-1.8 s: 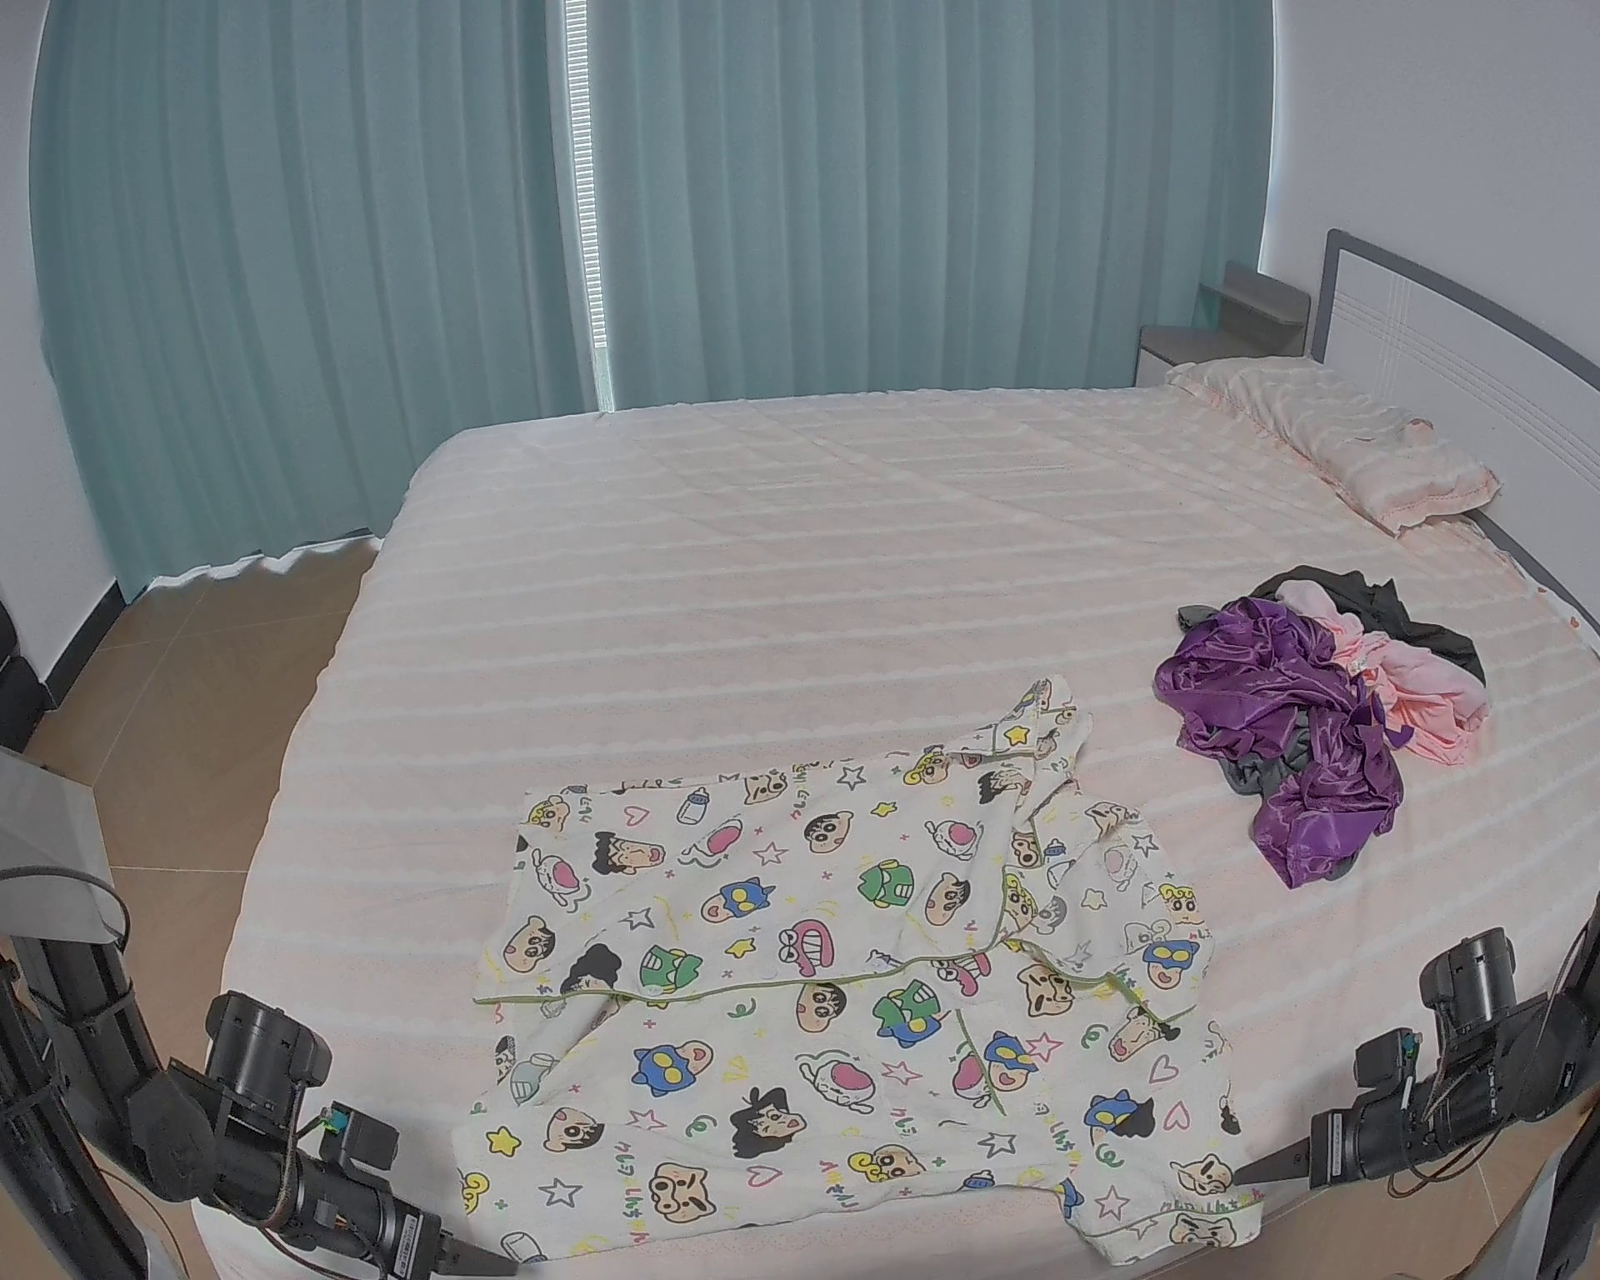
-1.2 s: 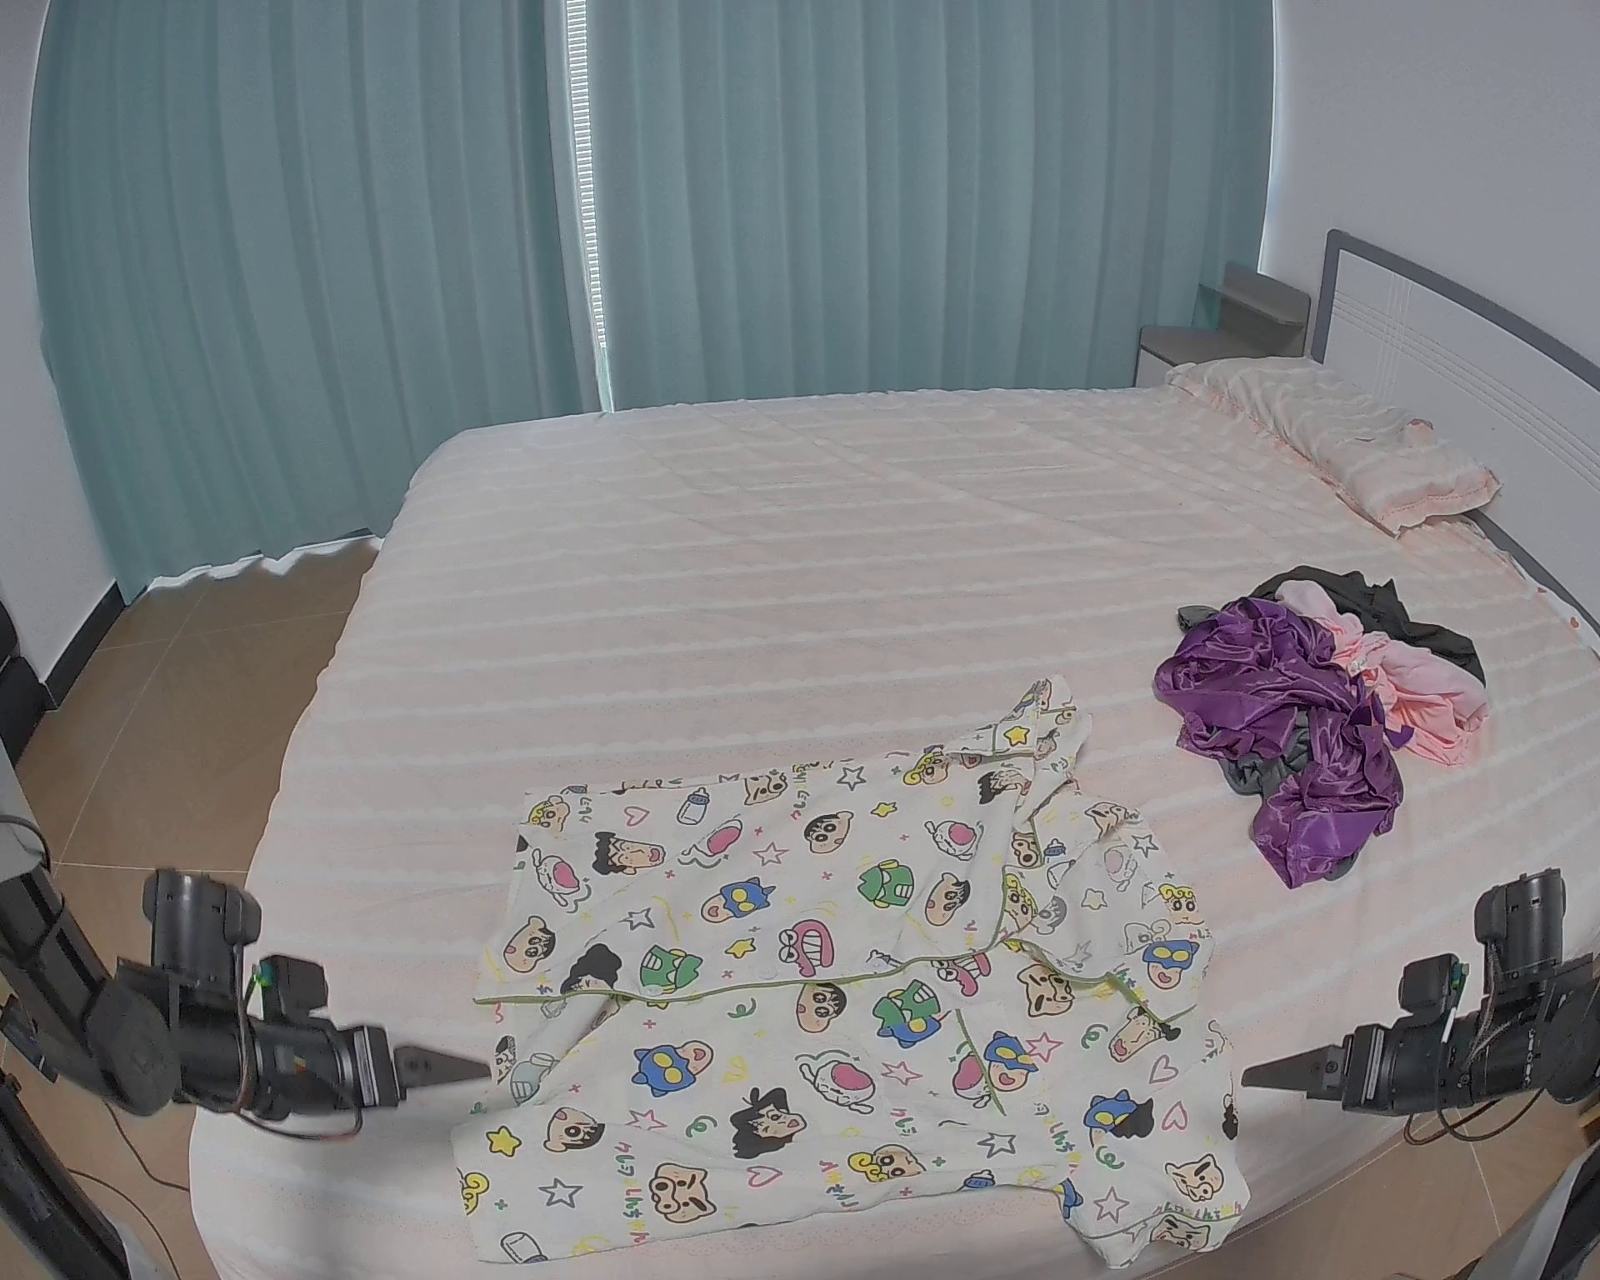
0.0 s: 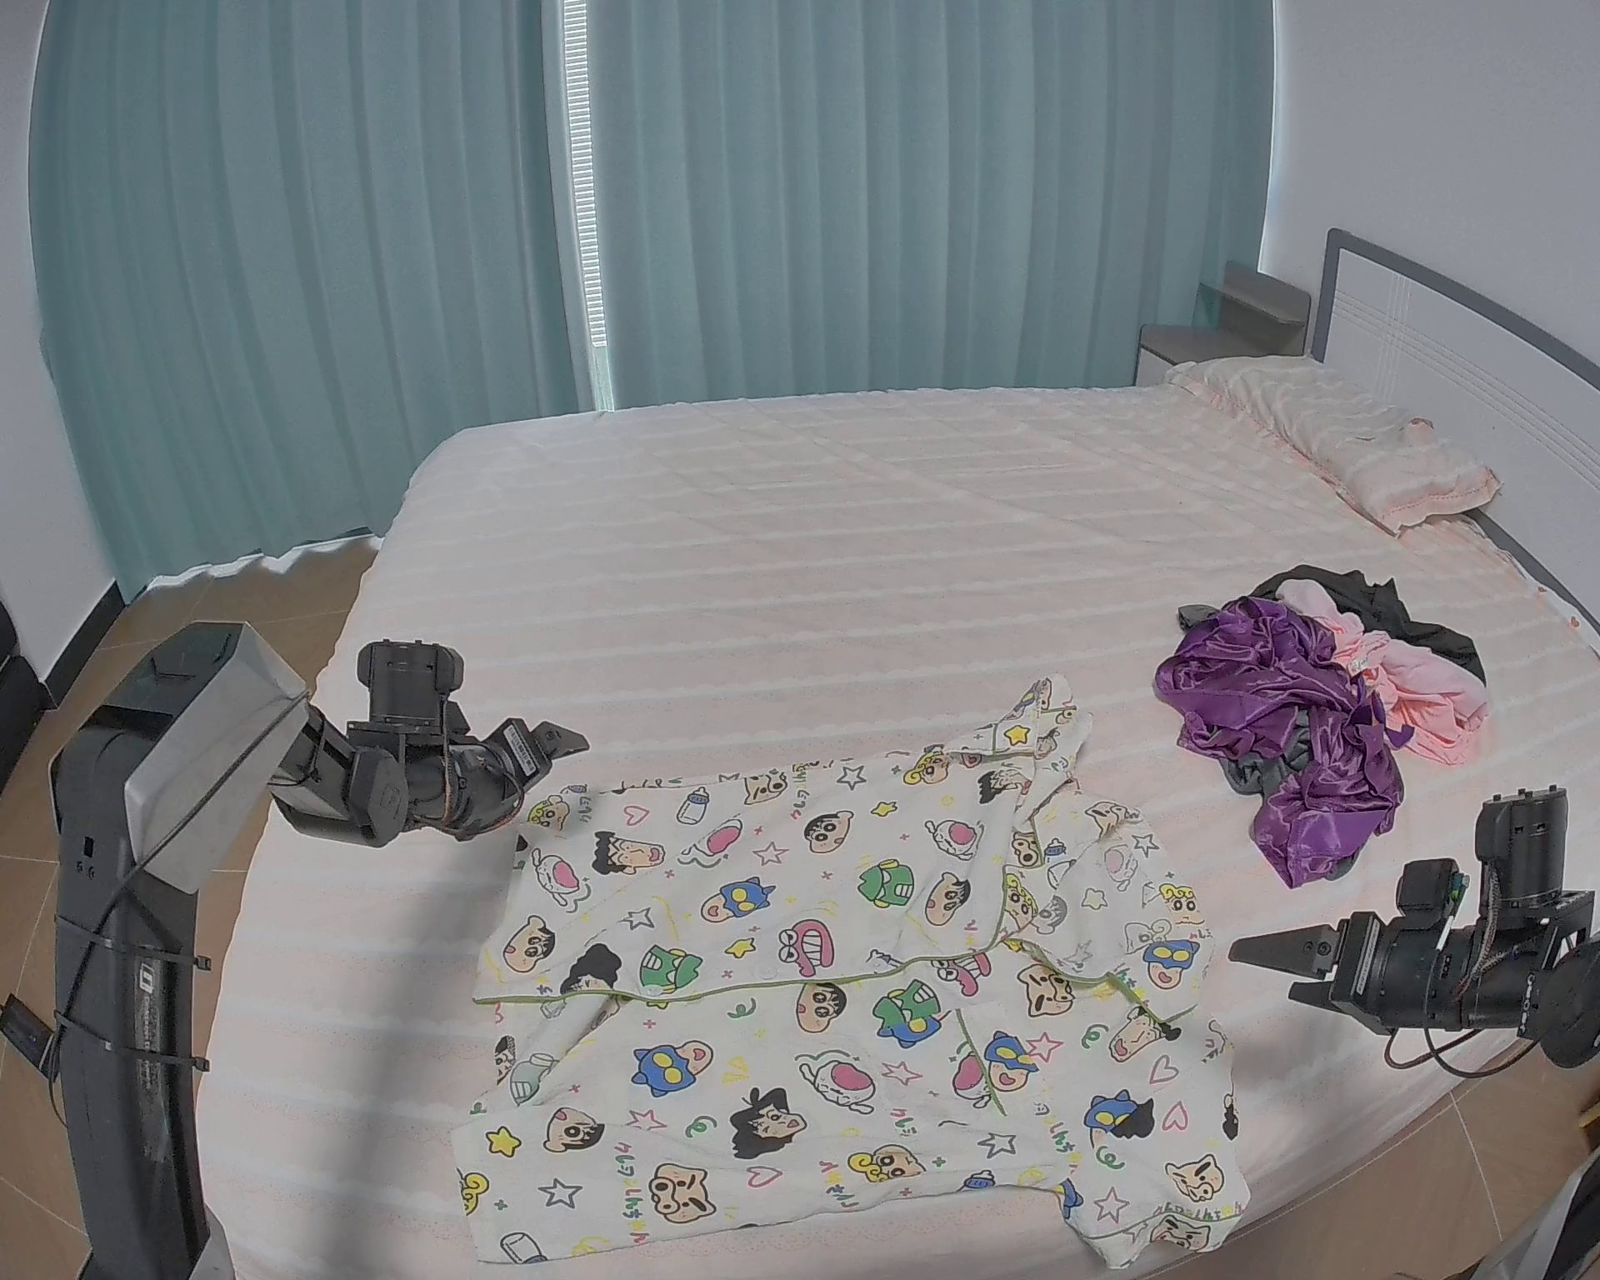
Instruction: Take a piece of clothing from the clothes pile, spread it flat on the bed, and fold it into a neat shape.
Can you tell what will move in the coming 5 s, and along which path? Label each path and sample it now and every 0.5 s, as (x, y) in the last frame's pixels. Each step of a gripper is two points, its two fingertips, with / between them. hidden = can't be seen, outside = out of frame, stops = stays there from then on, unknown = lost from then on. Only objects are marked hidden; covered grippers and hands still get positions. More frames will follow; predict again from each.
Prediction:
robot's left gripper: (516, 810)/(584, 752) (511, 822)/(582, 773) (540, 797)/(555, 787) (518, 731)/(522, 729) (499, 730)/(510, 722) (446, 759)/(511, 704) (435, 845)/(501, 783) (423, 1020)/(494, 958) (442, 1121)/(518, 1068) (450, 1095)/(535, 1054) (470, 1118)/(563, 1086)
robot's right gripper: (1235, 953)/(1293, 991) (1236, 963)/(1295, 1001) (1231, 967)/(1291, 1004) (1233, 965)/(1292, 1003) (1232, 966)/(1292, 1004) (1235, 971)/(1295, 1008) (1239, 971)/(1297, 1008) (1240, 973)/(1297, 1009) (1237, 995)/(1292, 1029) stops

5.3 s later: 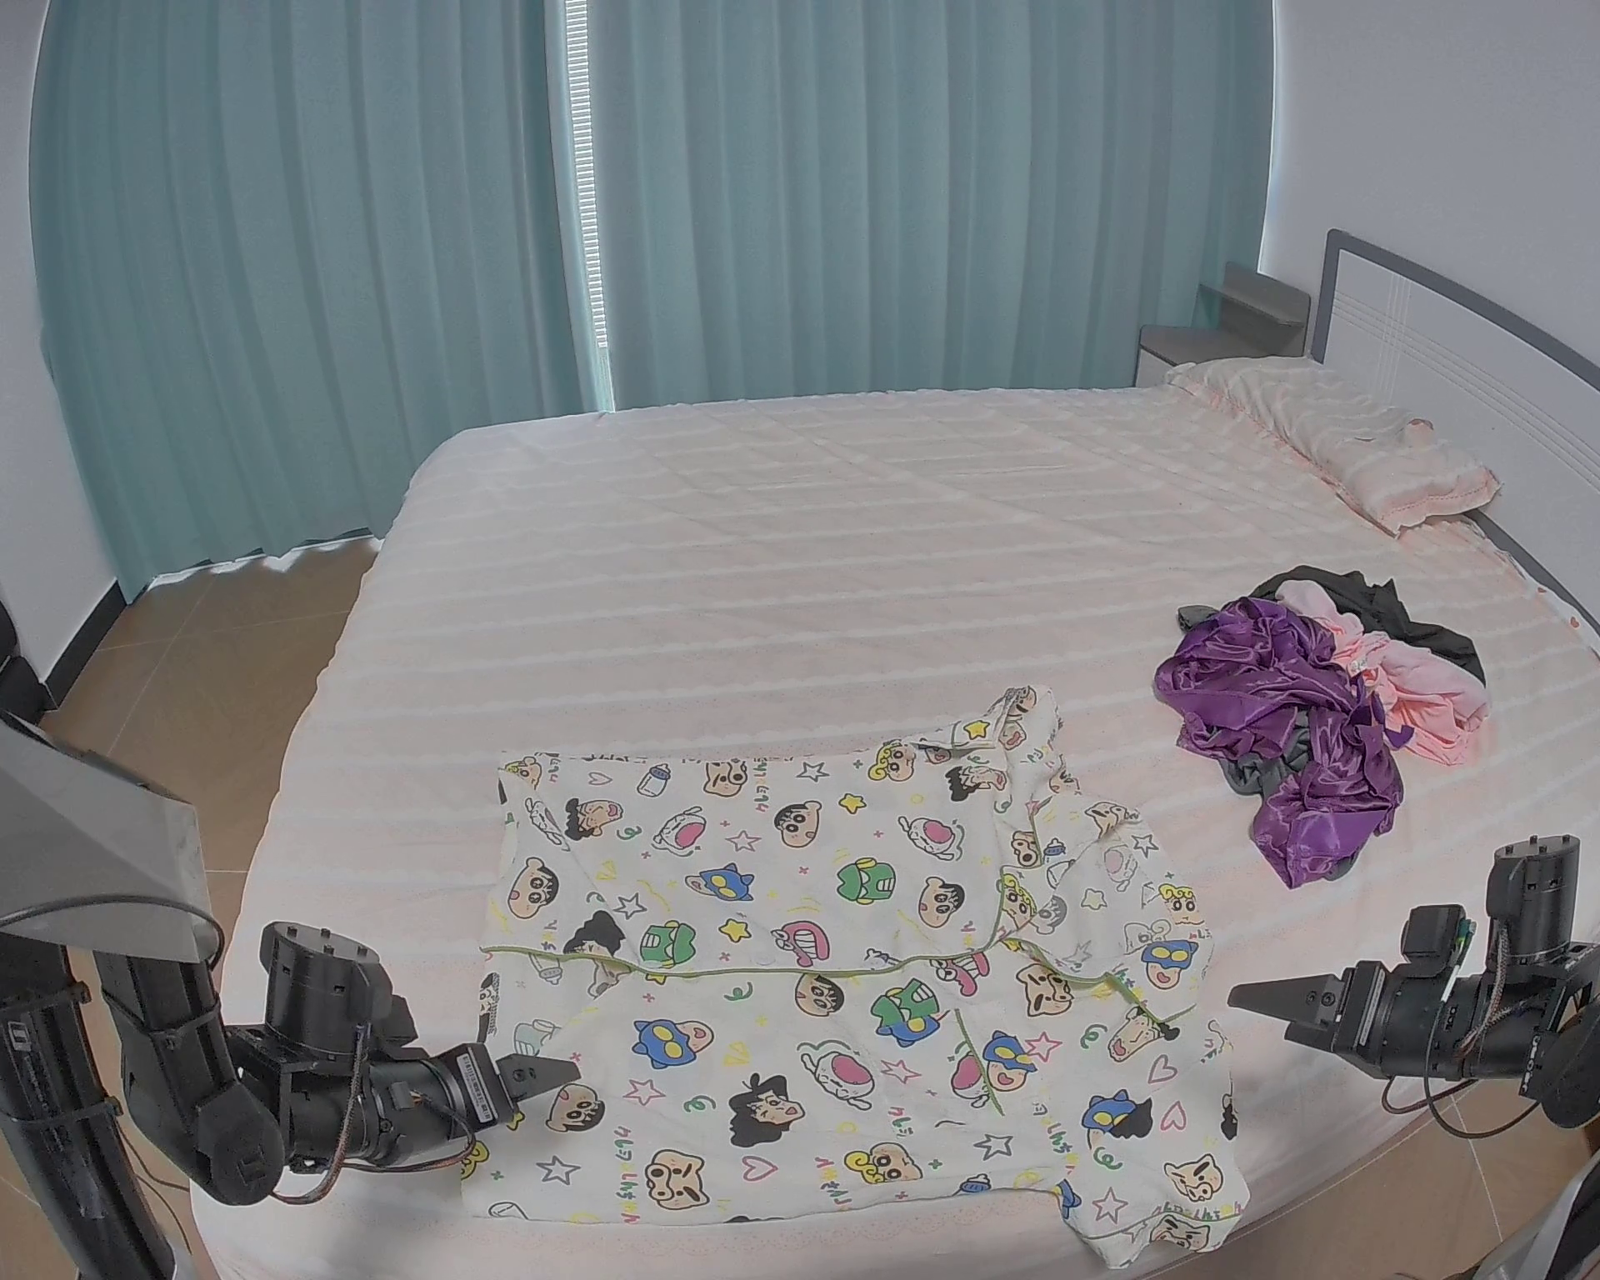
robot's left gripper: (485, 1110)/(578, 1074) (576, 1165)/(687, 1156) (608, 1216)/(724, 1217) (604, 1174)/(711, 1152) (520, 1080)/(606, 1022) (522, 1088)/(612, 1031) (582, 1124)/(690, 1084) (622, 1142)/(741, 1110) (675, 1180)/(801, 1154) (646, 1155)/(760, 1115) (574, 1150)/(653, 1072)

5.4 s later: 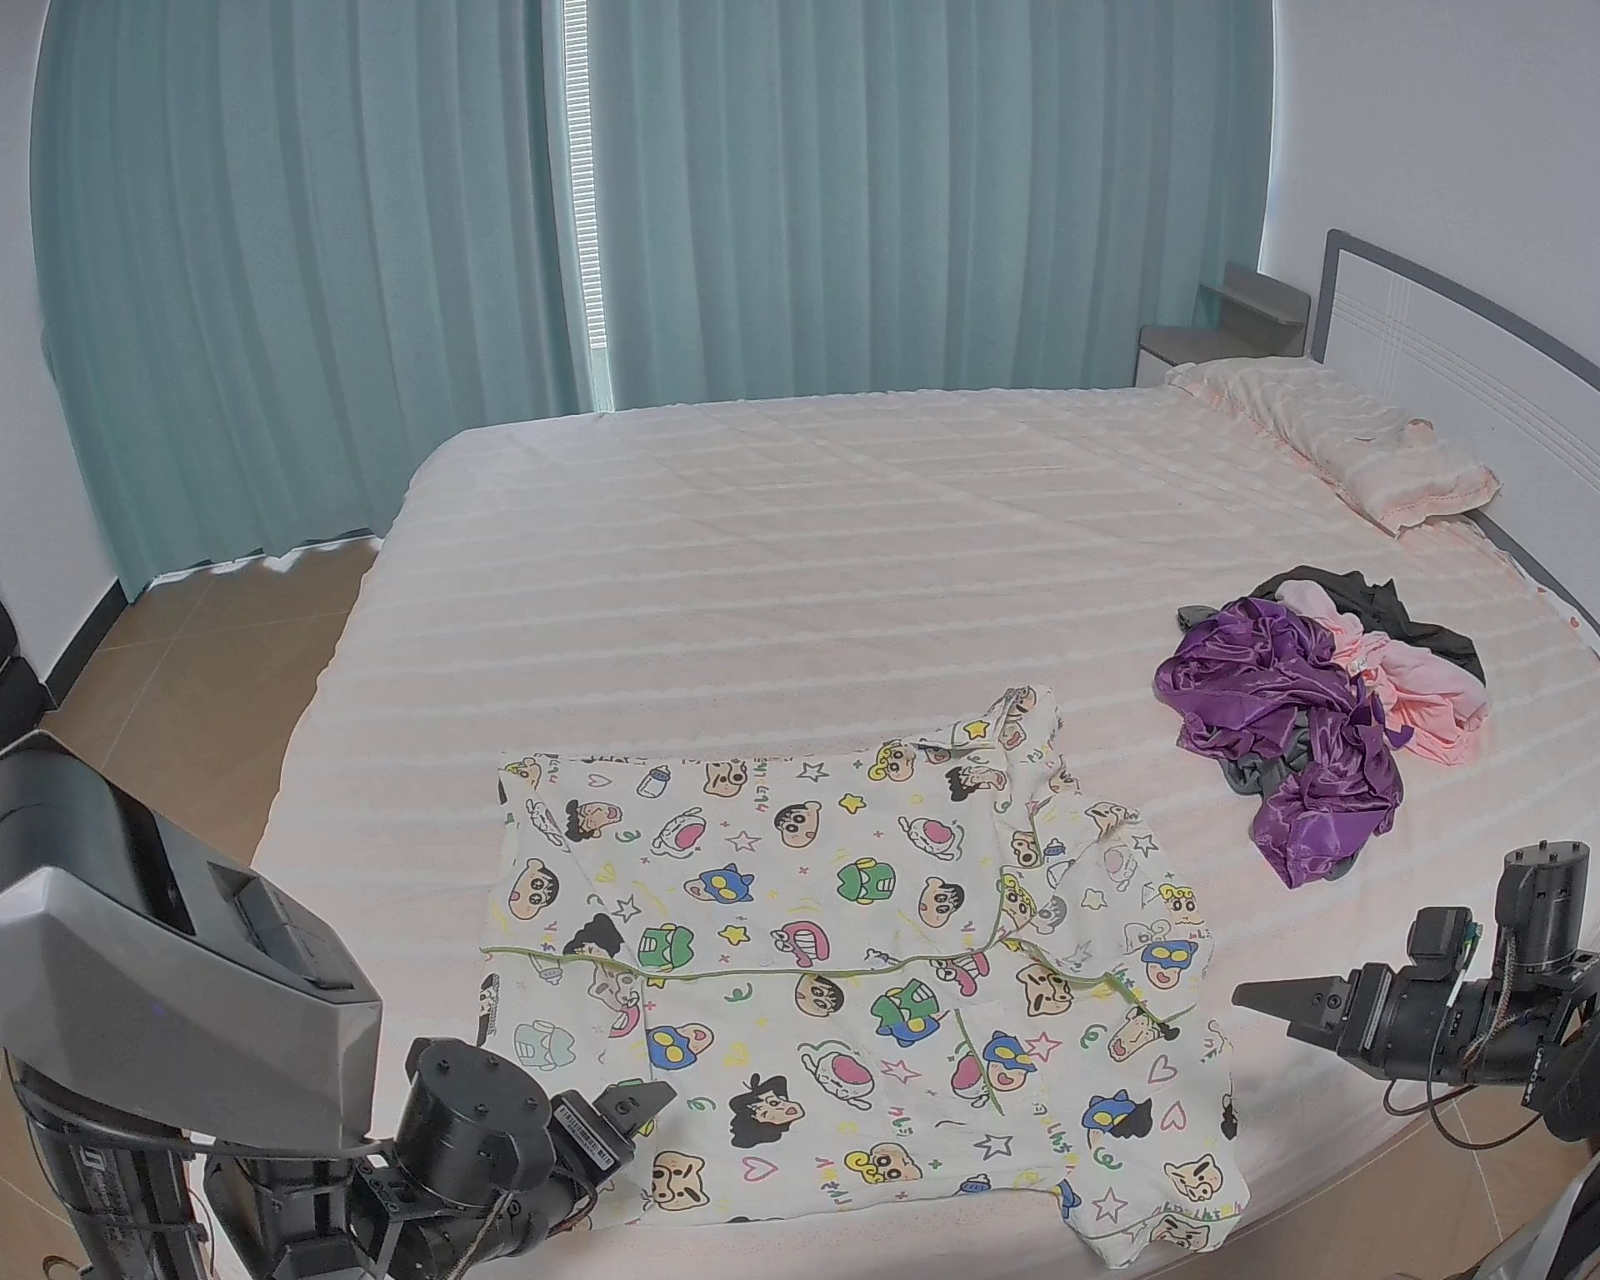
robot's left gripper: (580, 1165)/(663, 1092) (594, 1158)/(682, 1087) (561, 1147)/(638, 1067) (544, 1133)/(613, 1046) (573, 1124)/(613, 1080) (566, 1118)/(569, 1114) (533, 1150)/(606, 1073) (561, 1140)/(635, 1060) (597, 1126)/(613, 1111) (590, 1109)/(594, 1106) (514, 998)/(517, 995)

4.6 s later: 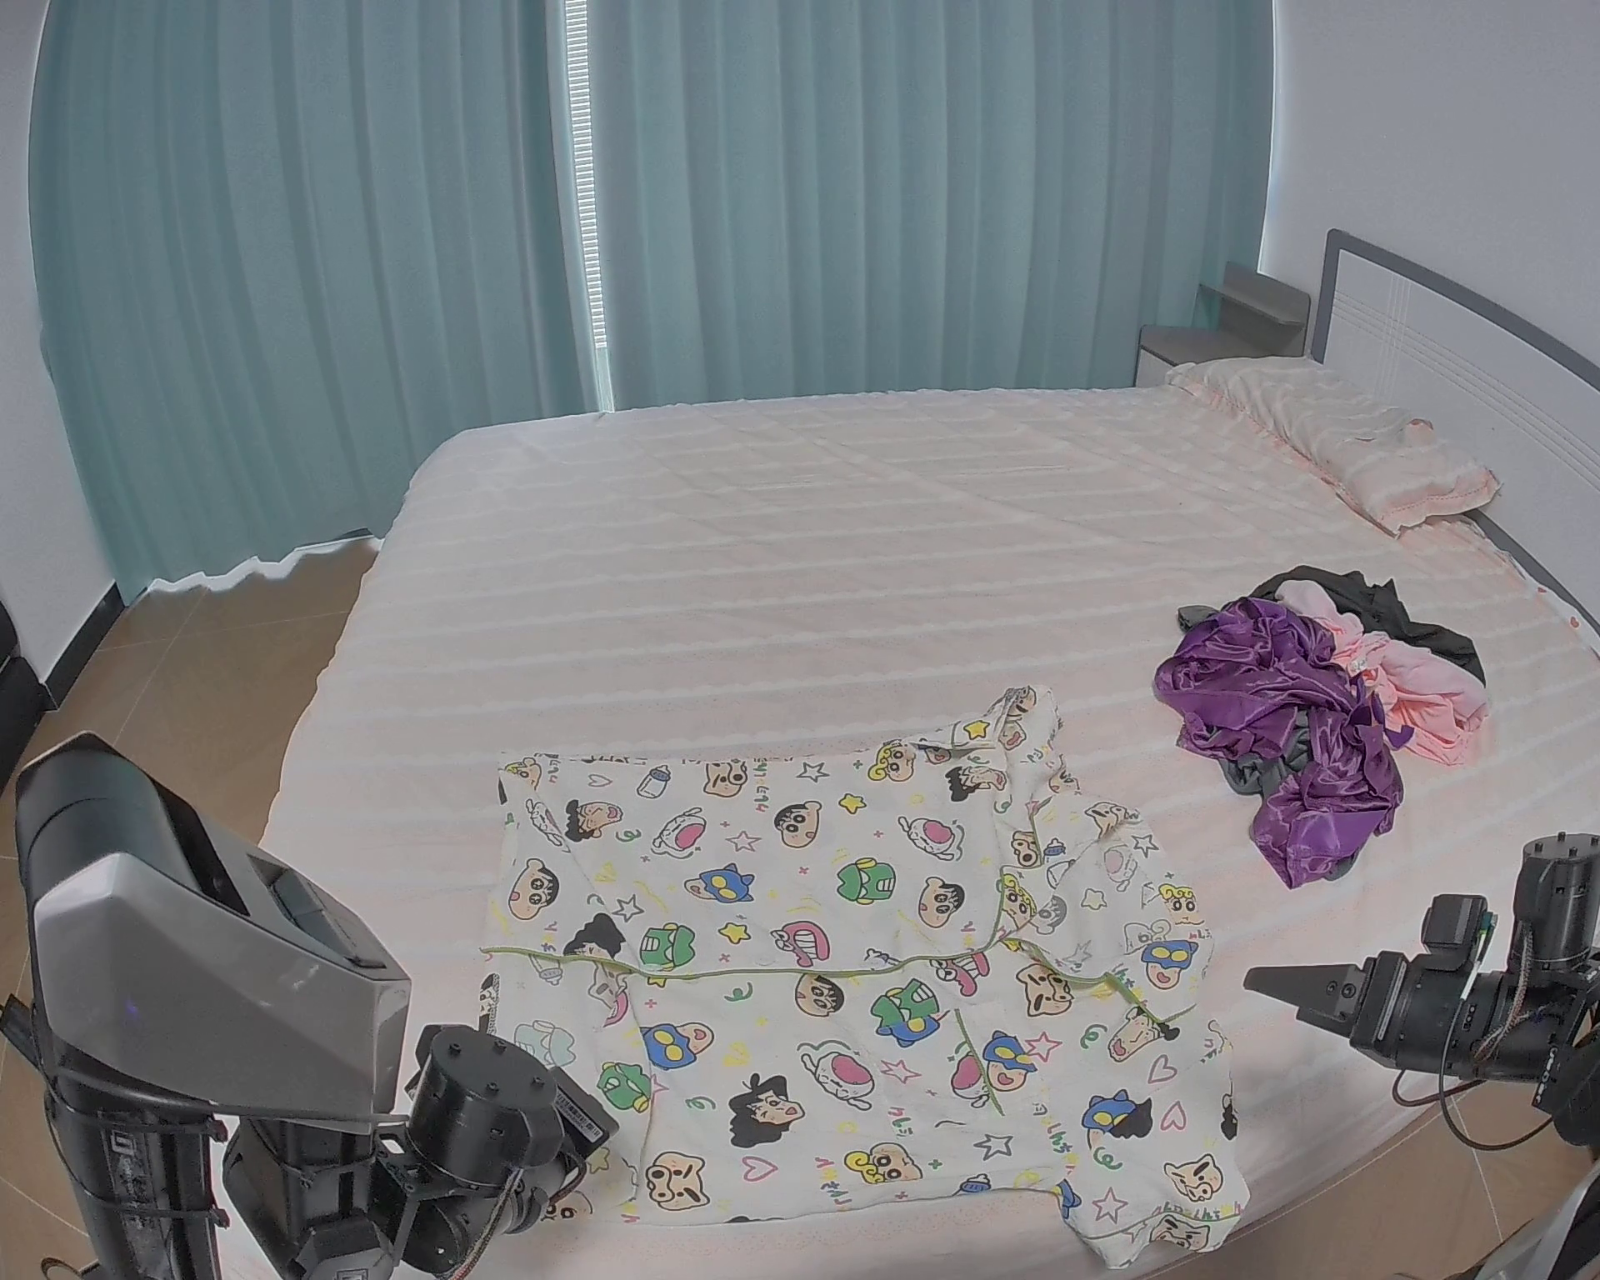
robot's left gripper: (580, 1097)/(584, 1094) (505, 985)/(509, 983) (459, 980)/(463, 977) (413, 1006)/(483, 950) (467, 1002)/(531, 942) (468, 965)/(533, 917) (493, 1019)/(564, 976) (498, 1011)/(568, 967) (442, 887)/(490, 815) (440, 971)/(496, 909) (429, 1033)/(487, 967)

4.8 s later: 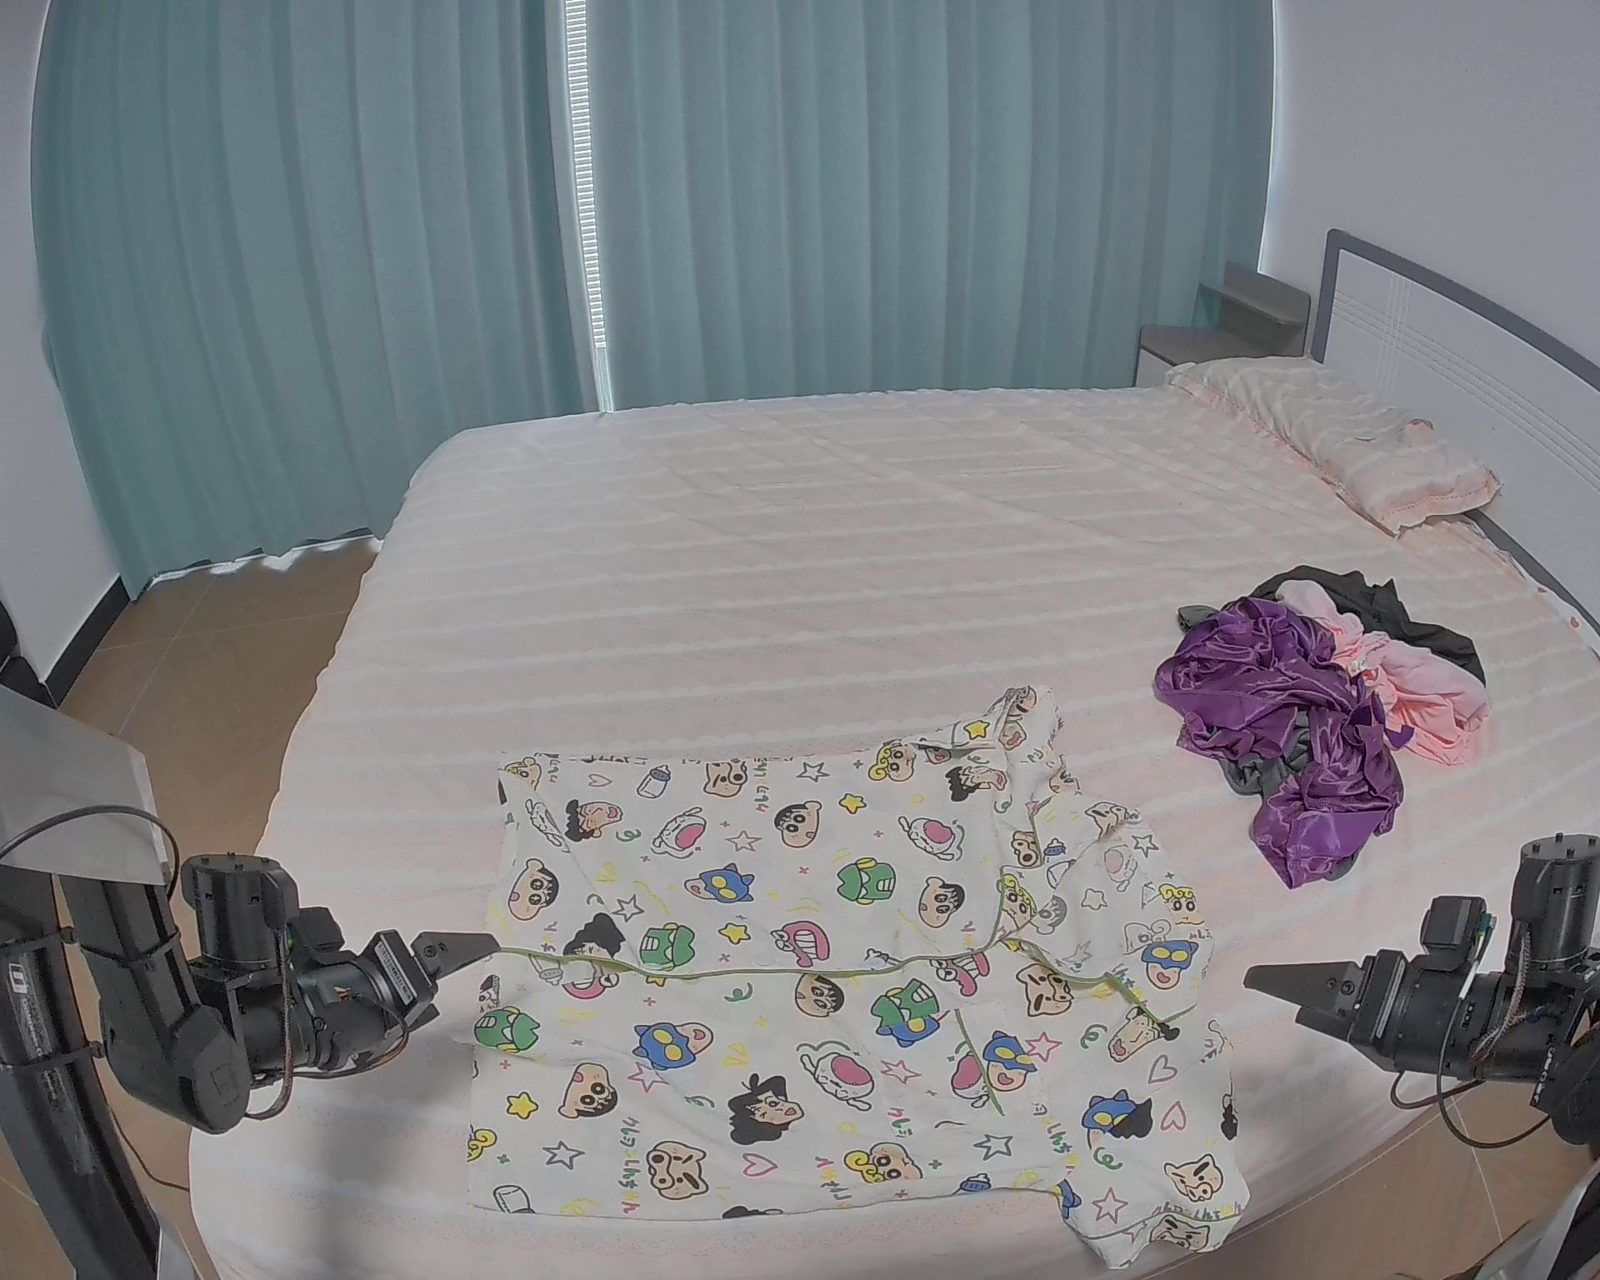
cartoon-print white pajama shirt: (848, 985) (848, 969) (846, 942) (845, 914) (845, 913) (839, 916) stops
robot's left gripper: (432, 1012)/(490, 949) (429, 1067)/(488, 1002) (453, 1108)/(525, 1053) (464, 1099)/(556, 1051) (507, 1080)/(530, 1068) (488, 1121)/(493, 1119) (473, 1145)/(478, 1144) (475, 1146)/(480, 1144) (477, 1164)/(482, 1163) (477, 1189)/(482, 1189) (457, 1183)/(462, 1183)
robot's right gripper: (1248, 980)/(1298, 1017) (1220, 1010)/(1283, 1046) (1208, 1028)/(1273, 1062) (1202, 1007)/(1270, 1042) (1195, 1020)/(1264, 1054) (1168, 1022)/(1241, 1046) (1118, 1096)/(1198, 1097) (1161, 1141)/(1166, 1140) (1194, 1158)/(1199, 1157) (1214, 1162)/(1218, 1161) (1176, 1165)/(1261, 1156)

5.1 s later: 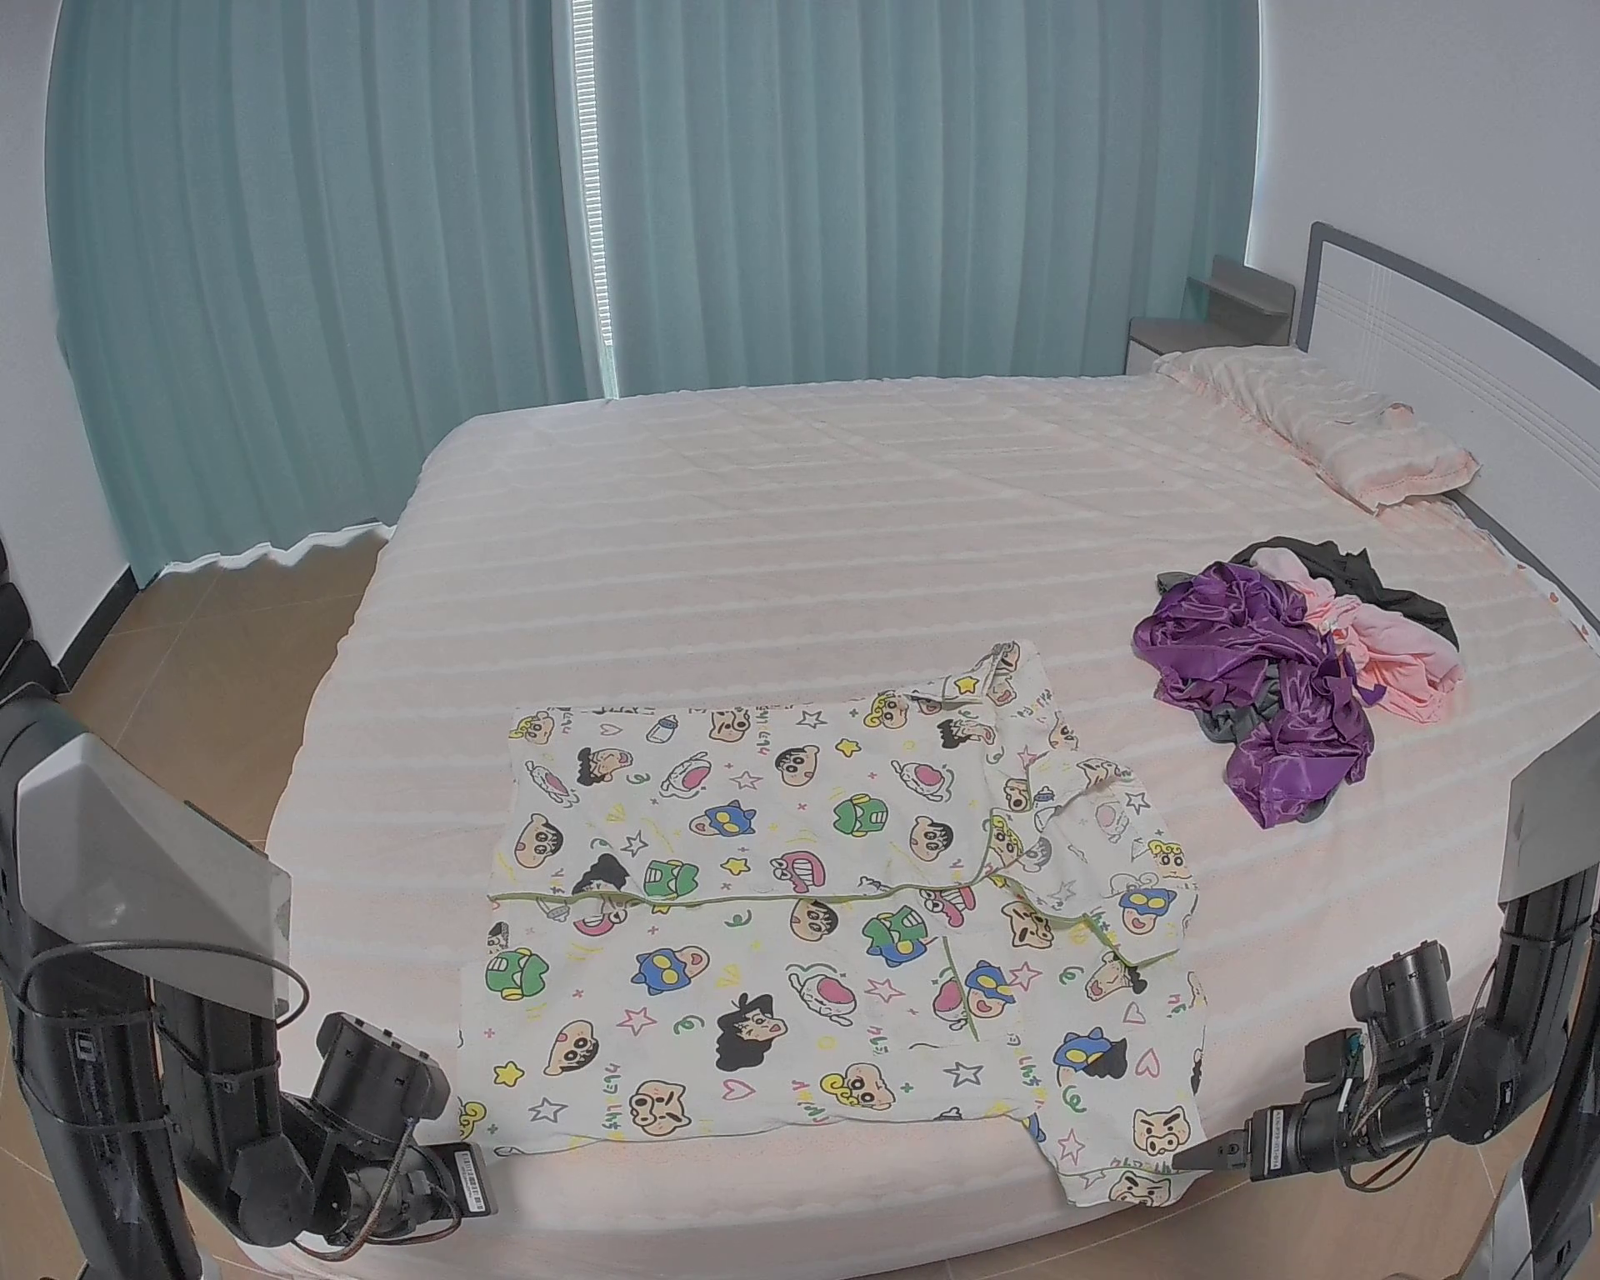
cartoon-print white pajama shirt: (835, 927) (835, 927) (835, 927) (837, 969) (837, 1006) (837, 1011) (839, 1009) (834, 1010) (796, 1026) (790, 1058) (790, 1058)
robot's left gripper: (451, 1177)/(456, 1177) (406, 1083)/(410, 1082) (407, 973)/(411, 970) (413, 958)/(416, 955) (416, 961)/(419, 958) (392, 997)/(463, 924) (404, 997)/(469, 916) (405, 998)/(470, 917) (409, 989)/(470, 903) stops
robot's right gripper: (1179, 1162)/(1264, 1154) (1201, 1100)/(1279, 1108) (1224, 1003)/(1290, 1031) (1226, 998)/(1292, 1026) (1225, 1001)/(1291, 1028) (1224, 997)/(1290, 1023) (1222, 999)/(1288, 1025) (1221, 1000)/(1287, 1026) (1219, 997)/(1285, 1022) (1160, 812)/(1212, 880) (993, 743)/(1056, 818)

